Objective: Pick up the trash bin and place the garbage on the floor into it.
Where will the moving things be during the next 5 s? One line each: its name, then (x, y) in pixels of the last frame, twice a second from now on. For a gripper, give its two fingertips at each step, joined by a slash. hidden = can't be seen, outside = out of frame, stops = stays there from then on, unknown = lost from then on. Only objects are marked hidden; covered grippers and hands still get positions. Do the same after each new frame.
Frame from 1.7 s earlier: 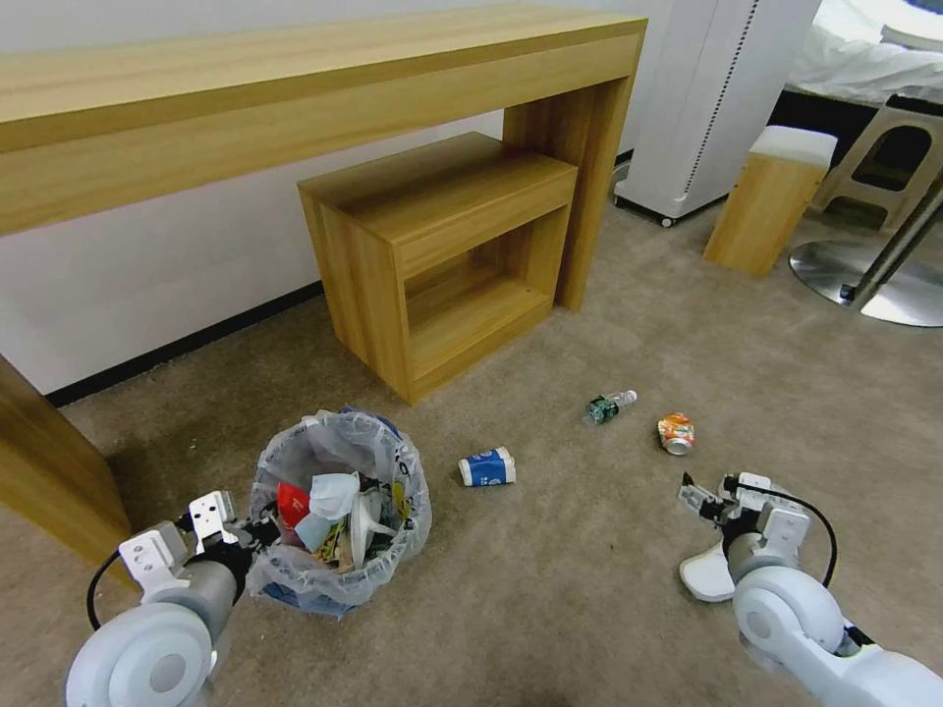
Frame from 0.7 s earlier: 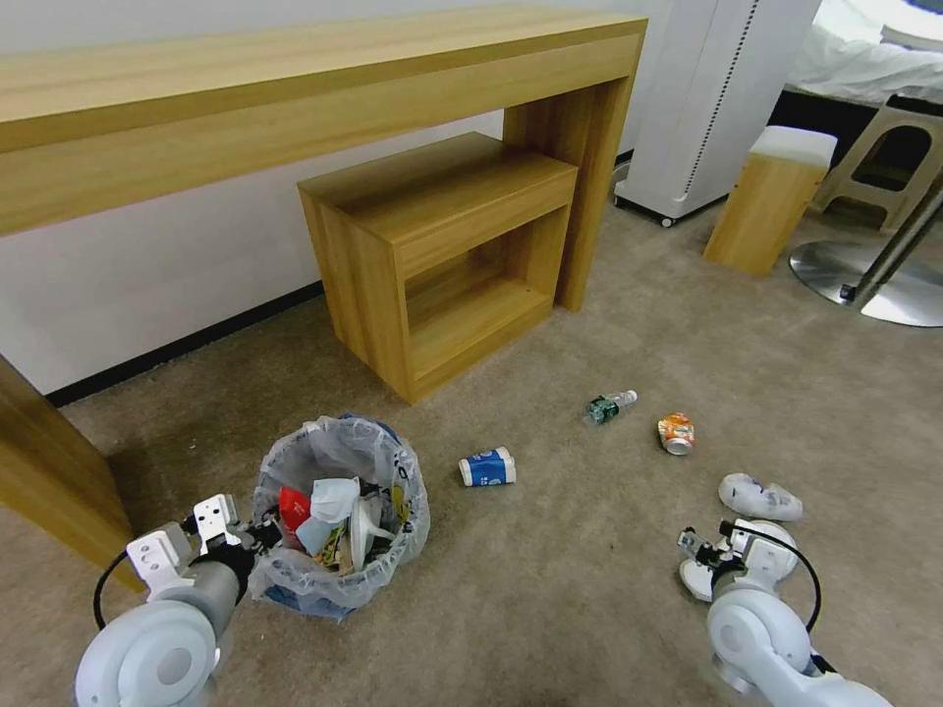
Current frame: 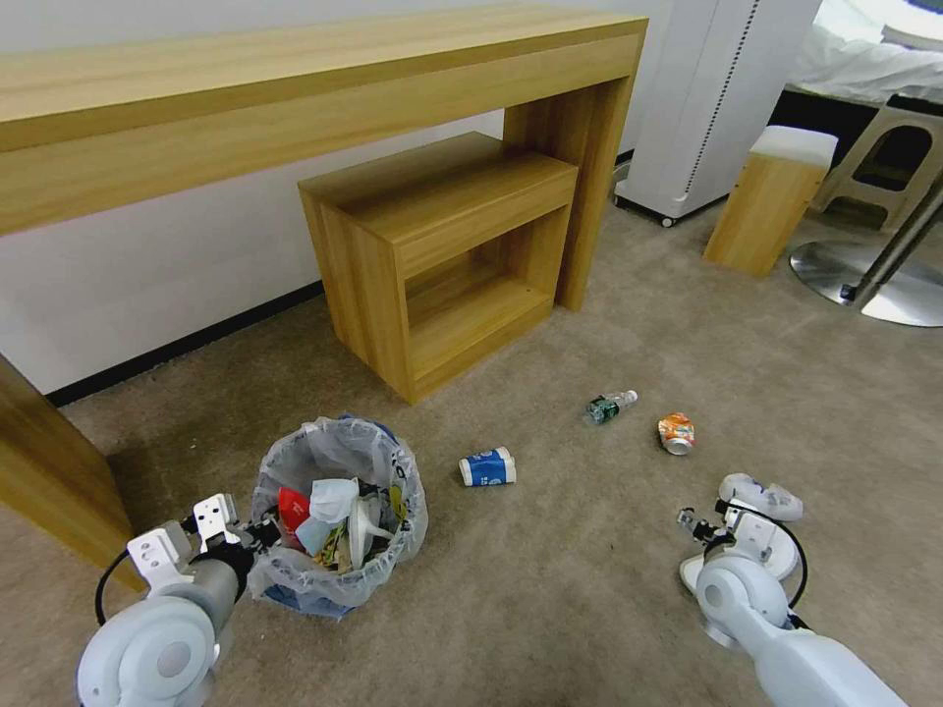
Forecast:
robot's right gripper: (752, 536)/(693, 509) (778, 548)/(716, 521) (790, 566)/(726, 537) (793, 579)/(730, 551) (779, 573)/(717, 545) (769, 570)/(710, 543) (760, 566)/(703, 541) (756, 563)/(699, 539) (780, 569)/(720, 543) (778, 573)/(719, 547) (774, 578)/(716, 552)

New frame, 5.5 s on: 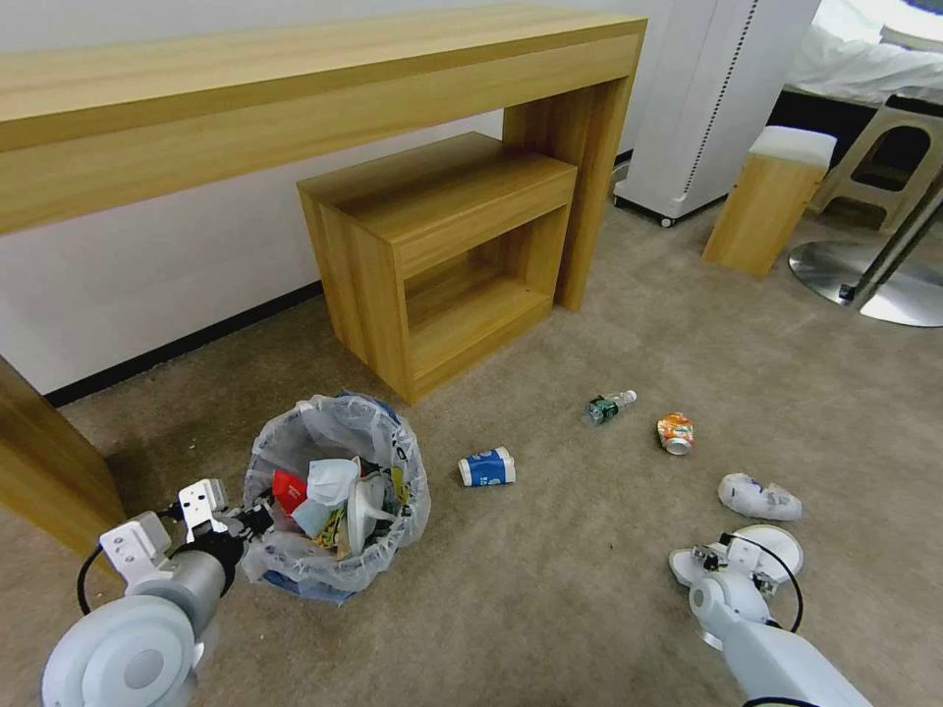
trash bin with plastic liner: (336, 496) (334, 496) (332, 499) (333, 502) (335, 504) (335, 507) (336, 509) (336, 513) stops
white slipper: (737, 558) (734, 557) (729, 555) (730, 554) (730, 552) (728, 548) (725, 544) (722, 538) (722, 536) stops
robot's right gripper: (763, 574)/(707, 548) (757, 575)/(702, 548) (744, 562)/(691, 536) (751, 561)/(698, 534) (746, 557)/(695, 527) (749, 552)/(699, 520) (745, 545)/(699, 510) (733, 535)/(690, 499) (747, 538)/(703, 502) (737, 530)/(695, 494) (742, 538)/(698, 502)

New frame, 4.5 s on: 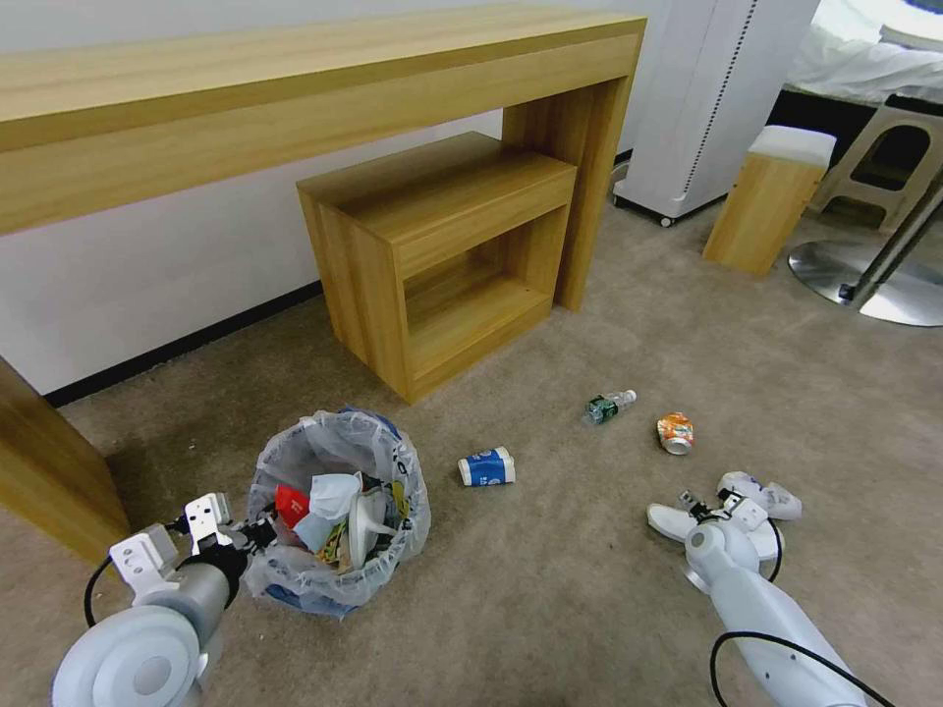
trash bin with plastic liner: (336, 514) (338, 517) (339, 519) (341, 523) (340, 526) (339, 527) (338, 529) (337, 530) (339, 533) stops
robot's left gripper: (277, 508)/(277, 508) (279, 509)/(279, 509) (282, 514)/(282, 514) (283, 517)/(283, 517) (282, 520)/(282, 520) (281, 522)/(281, 521) (279, 524)/(279, 524) (279, 526)/(279, 525) stops
robot's right gripper: (737, 530)/(695, 494) (742, 538)/(698, 502) (743, 538)/(703, 504) (737, 536)/(706, 510) (740, 540)/(708, 514) (736, 538)/(711, 517) (732, 539)/(712, 523) (724, 536)/(714, 528) (718, 531)/(716, 530) (719, 528)/(719, 528) (728, 521)/(728, 521)

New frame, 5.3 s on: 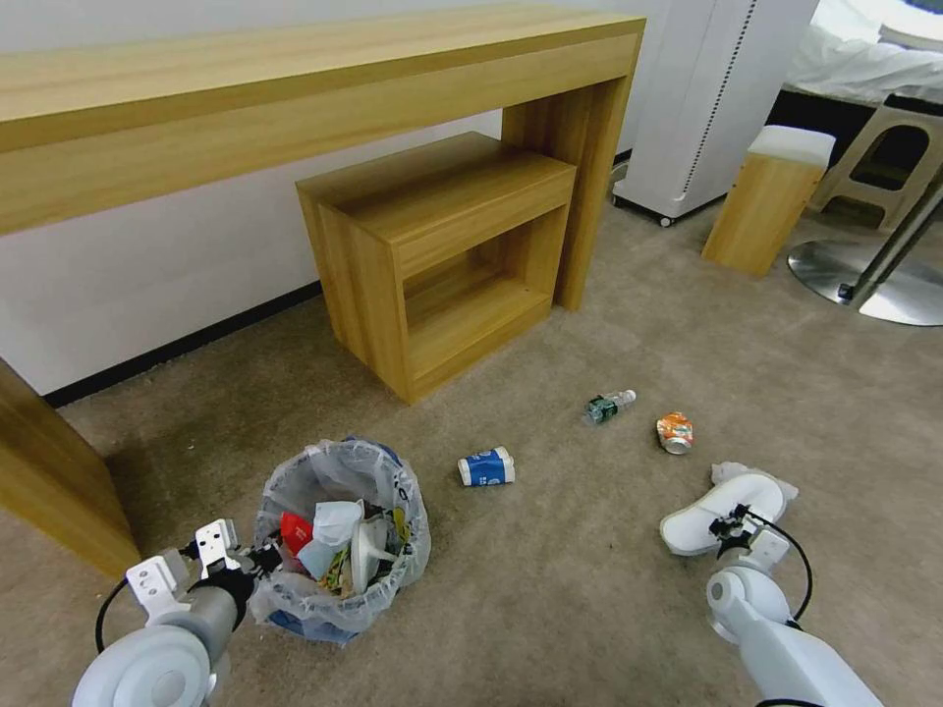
trash bin with plastic liner: (340, 541) (347, 542) (356, 546) (367, 552) (371, 556) (370, 557) (377, 558) (380, 561) (379, 560) stops
white slipper: (722, 514) (707, 462) (672, 409) (622, 353) (561, 399) (519, 446) (500, 455) (460, 435) (401, 420) (355, 443) (336, 468)
robot's left gripper: (283, 534)/(283, 534) (290, 535)/(290, 535) (301, 537)/(301, 537) (312, 540)/(312, 539) (316, 542)/(316, 541) (313, 543)/(313, 543) (320, 544)/(320, 544) (324, 544)/(324, 544) (325, 540)/(325, 540) stops
robot's right gripper: (735, 510)/(735, 509) (719, 453)/(719, 452) (687, 395)/(687, 395) (629, 349)/(628, 349) (562, 396)/(562, 396) (527, 442)/(527, 442) (506, 447)/(506, 447) (466, 427)/(466, 428) (409, 416)/(409, 416) (366, 439)/(366, 439) (350, 467)/(350, 468)

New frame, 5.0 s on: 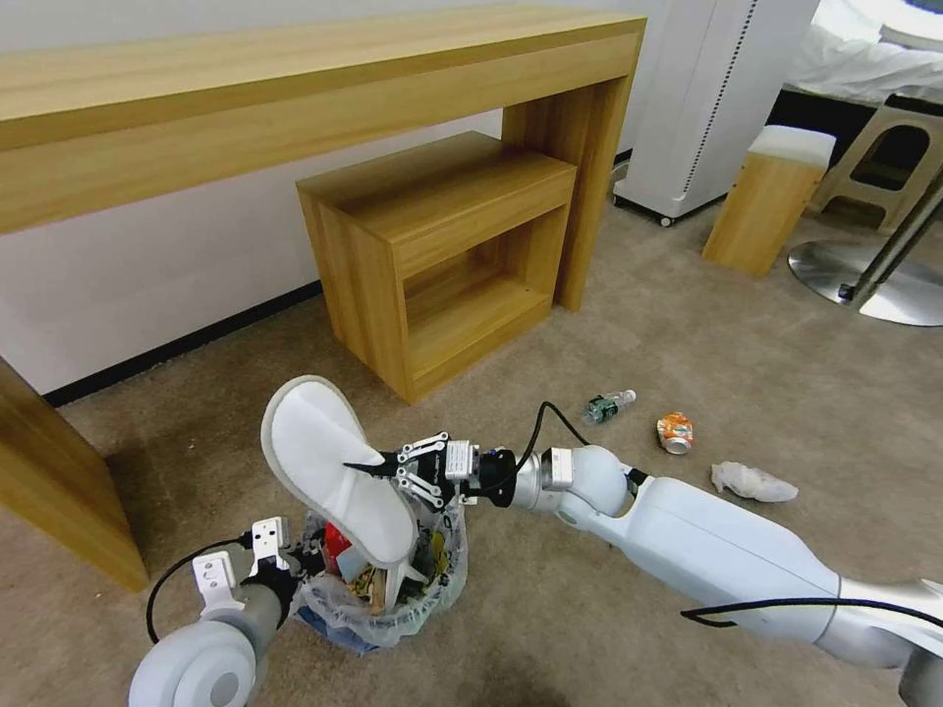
trash bin with plastic liner: (379, 552) (379, 549) (379, 545) (379, 543) (380, 538) (380, 536) (379, 534) (378, 532) (373, 526) (368, 529) (362, 532)
white slipper: (336, 468) (343, 483) (349, 492) (352, 499) (360, 505) (356, 510) (348, 513) (347, 511) (341, 503) (336, 505) (332, 508)
robot's left gripper: (324, 535)/(324, 535) (324, 532)/(324, 532) (324, 530)/(325, 530) (323, 528)/(323, 528) (322, 525)/(322, 525) (324, 522)/(324, 522) (323, 522)/(324, 522) (323, 520)/(323, 520) (319, 513)/(319, 513) (312, 518)/(313, 518) (305, 520)/(305, 520)
robot's right gripper: (350, 467)/(350, 468) (355, 480)/(355, 480) (361, 489)/(361, 489) (362, 496)/(362, 496) (373, 500)/(373, 501) (369, 487)/(366, 512) (370, 463)/(361, 529) (373, 451)/(362, 528) (378, 447)/(367, 523) (424, 378)/(392, 444) (485, 331)/(438, 378)

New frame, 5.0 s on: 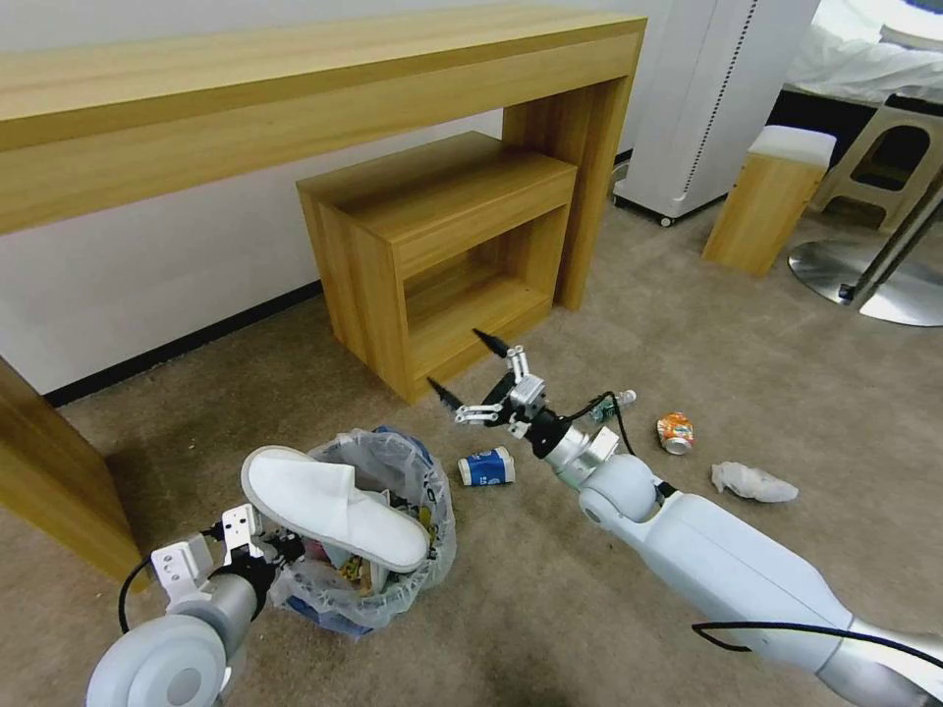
trash bin with plastic liner: (362, 532) (348, 520) (334, 509) (333, 507) (335, 508) (337, 508) (339, 508) (341, 507) (343, 513) (346, 526) (346, 529)
white slipper: (332, 508) (315, 498) (298, 488) (296, 486) (298, 487) (301, 488) (302, 488) (304, 488) (308, 491) (314, 501) (314, 502)
crumpled white plastic wrapper: (753, 482) (753, 482) (753, 482) (757, 482) (762, 483) (768, 483) (779, 502) (800, 536) (811, 554) (816, 561) (816, 561)
robot's left gripper: (305, 520)/(305, 520) (290, 506)/(290, 506) (272, 500)/(273, 500) (273, 503)/(274, 503) (276, 504)/(276, 504) (277, 503)/(277, 503) (279, 502)/(279, 502) (280, 503)/(281, 503) (282, 505)/(282, 505) (288, 516)/(288, 516) (287, 522)/(287, 522)
robot's right gripper: (485, 331)/(438, 378) (597, 324)/(542, 344) (645, 328)/(587, 340) (674, 338)/(615, 346) (682, 341)/(623, 350) (682, 344)/(623, 353) (686, 347)/(628, 356) (684, 348)/(626, 358) (677, 349)/(619, 360) (663, 354)/(606, 369) (653, 365)/(598, 384)

